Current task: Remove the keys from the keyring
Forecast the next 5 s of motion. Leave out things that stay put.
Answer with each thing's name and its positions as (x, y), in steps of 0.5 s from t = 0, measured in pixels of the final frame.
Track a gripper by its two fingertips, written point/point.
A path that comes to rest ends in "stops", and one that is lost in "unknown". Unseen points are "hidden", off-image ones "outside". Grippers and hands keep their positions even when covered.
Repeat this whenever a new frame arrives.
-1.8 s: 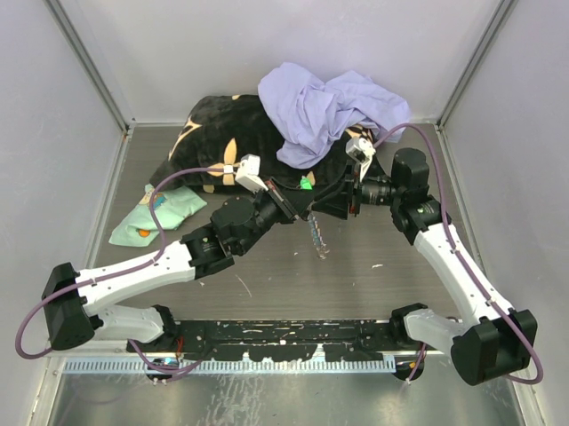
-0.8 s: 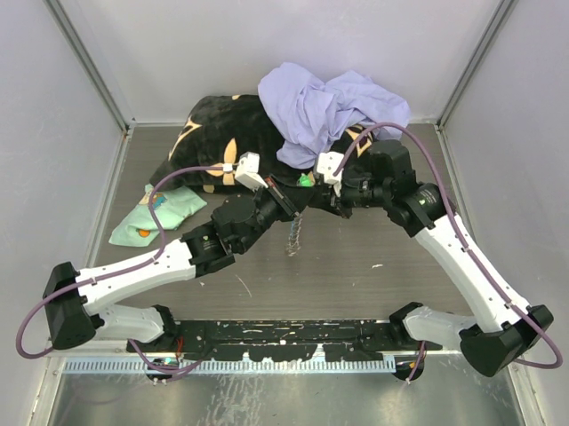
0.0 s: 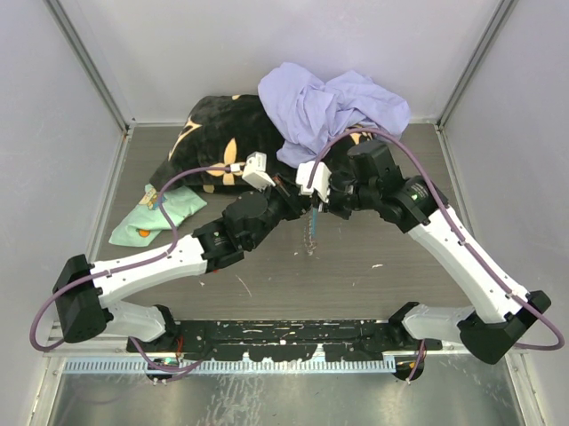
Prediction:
large metal keyring with blue handle: (311, 228) (312, 222) (312, 216) (302, 206) (312, 215) (315, 212) (322, 221) (311, 218) (320, 225) (321, 227) (324, 237)
key with green tag: hidden hidden (302, 175) (306, 173) (306, 171) (308, 172) (310, 172) (310, 185) (320, 191) hidden (320, 211)
robot's left gripper: (317, 190)/(318, 189) (317, 191)/(317, 191) (311, 184)/(312, 184) (314, 180)/(315, 180) (315, 179)/(315, 179) (317, 179)/(317, 179) (320, 180)/(320, 180) (317, 192)/(318, 192) (326, 198)/(327, 199) (328, 199)/(329, 200) (313, 199)/(321, 210)
robot's right gripper: (314, 206)/(314, 204) (324, 199)/(328, 188) (323, 215)/(323, 204) (326, 194)/(329, 185) (328, 196)/(330, 185) (321, 203)/(322, 196) (318, 200)/(319, 191) (326, 207)/(325, 184) (319, 195)/(319, 179) (316, 195)/(315, 189) (314, 200)/(314, 199)

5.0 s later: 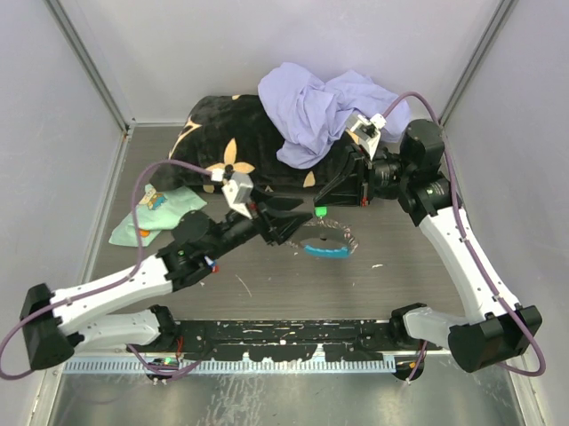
robot's left gripper: (304, 200)/(312, 212) (297, 216)/(302, 228) (311, 213)/(314, 224) (313, 214)/(316, 224) (316, 217)/(318, 224) (317, 218)/(319, 222) stops

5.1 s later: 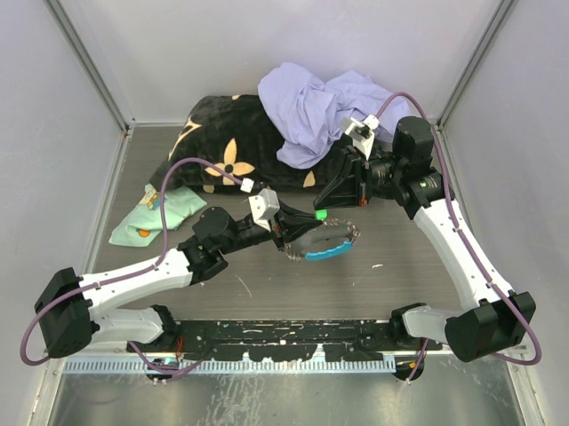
large metal keyring with blue handle: (323, 239) (319, 235) (316, 231) (312, 222) (327, 227) (329, 233) (326, 236) (322, 234) stops
robot's left gripper: (321, 218)/(321, 219) (319, 215)/(319, 216) (309, 208)/(309, 209) (301, 202)/(301, 202) (306, 209)/(310, 213) (298, 208)/(306, 225) (298, 207)/(303, 220) (312, 223)/(312, 226) (310, 212)/(312, 219) (301, 212)/(305, 229) (306, 212)/(309, 226)

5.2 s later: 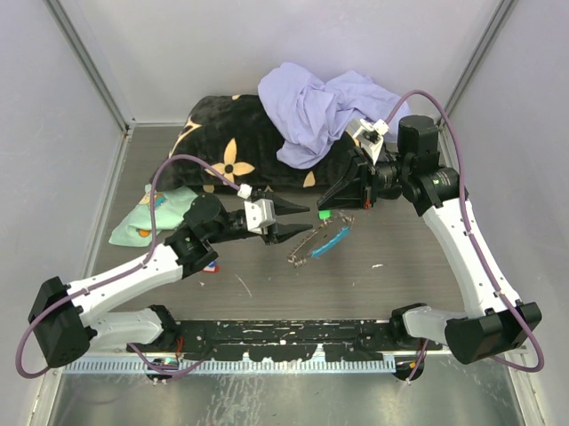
large metal keyring with blue handle: (320, 238) (324, 241) (325, 243) (325, 244) (321, 242) (317, 246) (316, 251) (316, 243) (321, 238) (324, 242) (324, 243)
robot's left gripper: (310, 211)/(313, 225) (315, 211)/(317, 223) (322, 220)/(323, 226) (324, 221)/(324, 222) (321, 214)/(321, 215) (316, 209)/(319, 210) (287, 213)/(291, 220) (295, 243)/(295, 253) (322, 261)/(322, 272) (311, 224)/(317, 236) (312, 226)/(317, 238)

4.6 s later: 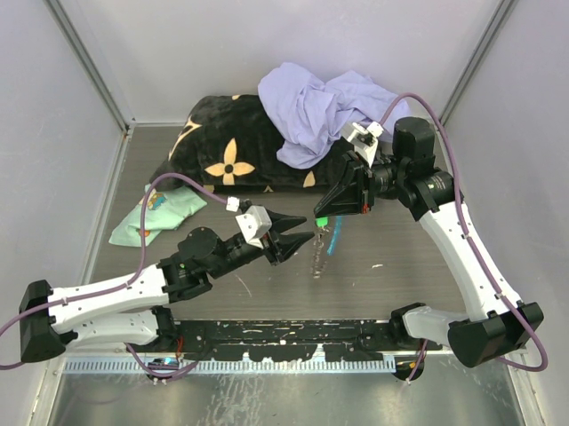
large metal keyring with blue handle: (325, 243) (324, 243) (314, 248) (319, 246) (324, 244) (321, 247) (323, 245) (324, 244) (323, 245) (320, 245) (316, 253)
robot's left gripper: (307, 220)/(314, 232) (313, 228)/(318, 240) (307, 230)/(311, 240) (315, 239)/(316, 245) (318, 239)/(321, 247) (318, 233)/(321, 241) (318, 232)/(322, 240) (319, 231)/(322, 239) stops

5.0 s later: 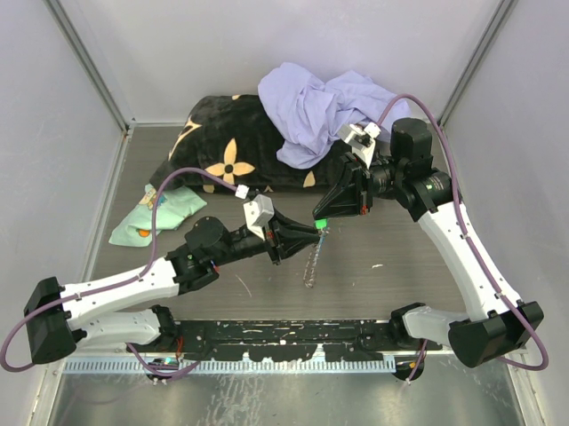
large metal keyring with blue handle: (316, 254) (320, 253) (321, 249) (319, 247) (317, 239) (320, 228) (322, 222) (317, 214) (313, 206) stops
key with green tag: (321, 224) (321, 224) (320, 224) (318, 220) (313, 212) (312, 215) (313, 216) (308, 209) (303, 205) stops
robot's left gripper: (318, 231)/(320, 236) (320, 233)/(320, 234) (320, 229)/(321, 232) (320, 229)/(320, 230) (321, 216)/(321, 217) (325, 206)/(325, 207) (325, 201)/(325, 202) (316, 189)/(316, 189) (313, 188)/(313, 189) (309, 187)/(309, 187) (307, 185)/(307, 186)
robot's right gripper: (313, 215)/(313, 215) (313, 216)/(313, 215) (313, 215)/(313, 214) (312, 213)/(311, 212) (303, 205)/(303, 204) (295, 212)/(295, 207) (310, 202)/(310, 180) (330, 226)/(330, 224) (323, 207)/(323, 204) (320, 201)/(319, 194) (321, 211)/(319, 198)

